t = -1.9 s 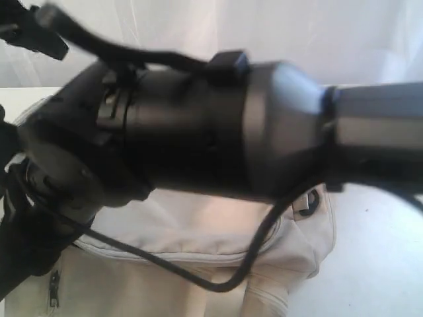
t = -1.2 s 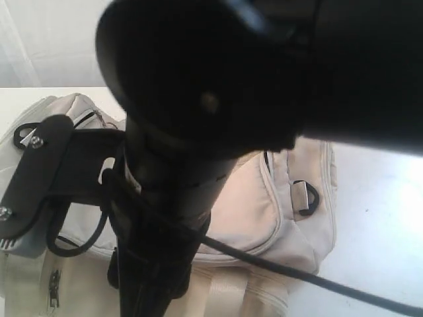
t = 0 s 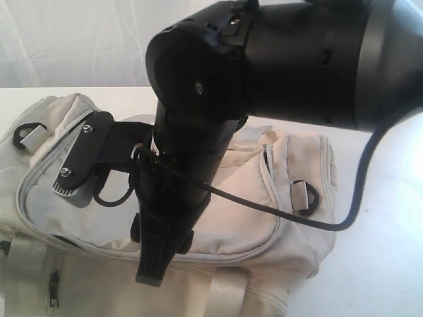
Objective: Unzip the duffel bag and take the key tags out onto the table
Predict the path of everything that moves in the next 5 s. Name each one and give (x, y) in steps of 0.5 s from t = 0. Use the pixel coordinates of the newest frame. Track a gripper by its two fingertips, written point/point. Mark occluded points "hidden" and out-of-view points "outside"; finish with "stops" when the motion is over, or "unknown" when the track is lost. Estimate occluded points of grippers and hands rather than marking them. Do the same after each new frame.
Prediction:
beige duffel bag: (165, 209) (165, 209) (165, 207) (165, 198) (165, 192) (165, 203) stops
ring of colourful key tags: hidden hidden hidden (170, 209) (170, 209) (170, 209) (170, 209) (170, 209) (167, 210) (163, 211) (154, 213)
robot's left gripper: outside outside outside (8, 234)/(10, 235) (147, 123)/(149, 123) (116, 109)/(118, 110) (77, 70)/(79, 71) (14, 174)/(16, 176) (19, 206)/(22, 207) (27, 203)/(29, 205) (27, 203)/(29, 205)
robot's right gripper: (153, 254)/(166, 210) (166, 244)/(170, 231) (168, 191)/(168, 190) (216, 85)/(216, 84) (221, 74)/(227, 67) (208, 78)/(224, 65) (158, 94)/(175, 86) (179, 164)/(199, 156) (177, 193)/(209, 185) (165, 204)/(197, 200) (157, 217)/(180, 215)

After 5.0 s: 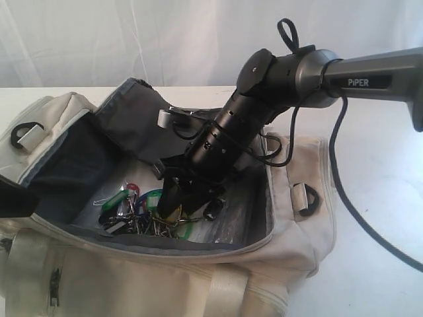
ring of colourful key tags: (154, 213) (154, 213) (149, 209) (173, 168) (226, 106) (308, 82) (338, 147) (363, 205) (366, 228) stops
robot's right gripper: (157, 217)/(180, 215) (151, 215)/(178, 214) (155, 185)/(159, 185) (167, 132)/(171, 131) (205, 41)/(210, 39) outside (410, 89)/(416, 87) (359, 160)/(365, 159) (349, 185)/(353, 185) (340, 185)/(346, 185) (339, 154)/(372, 154)

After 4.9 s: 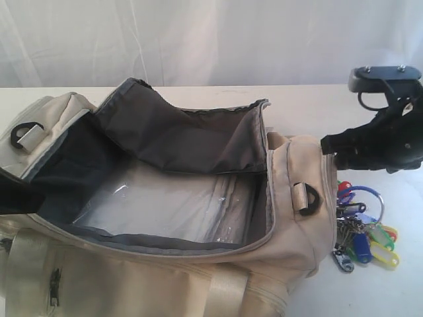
robot's left gripper: (34, 199)/(36, 201) (35, 195)/(37, 196) outside outside outside outside outside outside outside outside outside
robot's right gripper: (333, 167)/(365, 167) (379, 109)/(418, 108) outside stops

